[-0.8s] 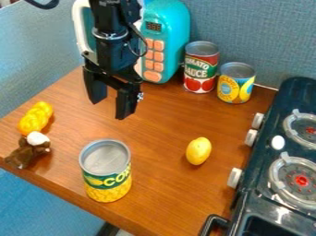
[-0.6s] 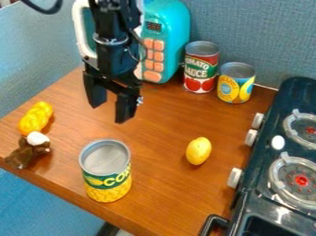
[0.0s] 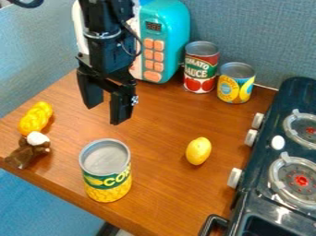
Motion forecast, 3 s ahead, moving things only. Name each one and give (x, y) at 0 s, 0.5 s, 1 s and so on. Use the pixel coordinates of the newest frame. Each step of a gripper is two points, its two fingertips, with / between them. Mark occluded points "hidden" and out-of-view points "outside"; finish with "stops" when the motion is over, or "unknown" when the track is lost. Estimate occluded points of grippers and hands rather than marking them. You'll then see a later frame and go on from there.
yellow and green corn can: (106, 170) (106, 170) (106, 170) (112, 163) (139, 139) (153, 118) (160, 106)
black robot gripper: (94, 105)/(119, 122) (71, 143)/(94, 165) (59, 163)/(81, 187) (68, 168)/(93, 190) (107, 136)/(134, 153) (120, 121)/(146, 133) (128, 112)/(154, 122)

